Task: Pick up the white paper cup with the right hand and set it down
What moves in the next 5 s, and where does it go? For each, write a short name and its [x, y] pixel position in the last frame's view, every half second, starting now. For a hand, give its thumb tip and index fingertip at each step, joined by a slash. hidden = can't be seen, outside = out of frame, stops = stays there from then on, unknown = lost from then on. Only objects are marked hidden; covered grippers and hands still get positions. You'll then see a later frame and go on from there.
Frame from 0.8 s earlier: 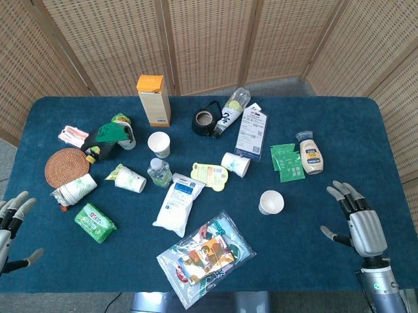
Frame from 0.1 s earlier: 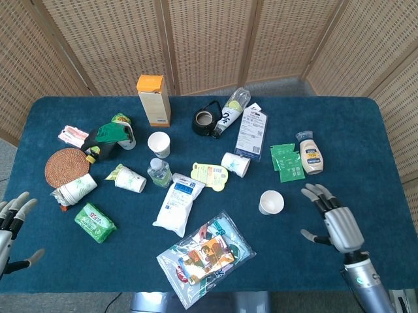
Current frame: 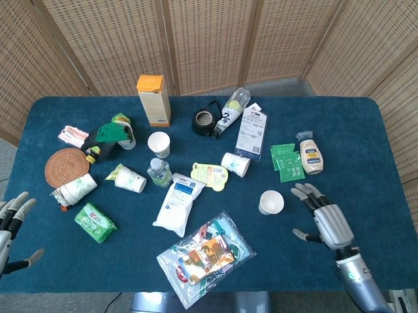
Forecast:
white paper cup: [271, 203] [271, 203] [271, 204] [270, 206] [268, 207] [281, 202] [284, 207] [285, 211] stops
right robot hand: [295, 231]/[293, 190] [272, 222]/[266, 182] [270, 218]/[265, 190] [268, 216]/[265, 196] [271, 213]/[270, 193] [285, 211]/[286, 182] [281, 215]/[278, 183] [276, 218]/[266, 192] [276, 223]/[269, 193] [279, 225]/[272, 193] [282, 224]/[274, 195]

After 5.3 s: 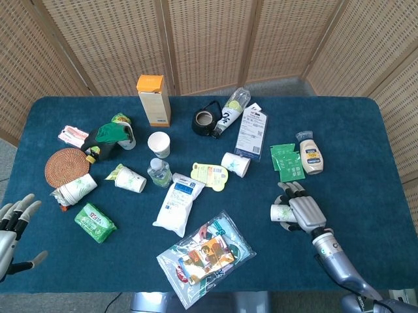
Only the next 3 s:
white paper cup: [286, 213] [278, 210] [277, 206] [277, 209] stops
right robot hand: [281, 223]/[276, 203] [272, 219]/[269, 198] [269, 215]/[270, 192] [270, 213]/[274, 184] [277, 212]/[282, 175] [298, 216]/[304, 177] [317, 223]/[324, 184]

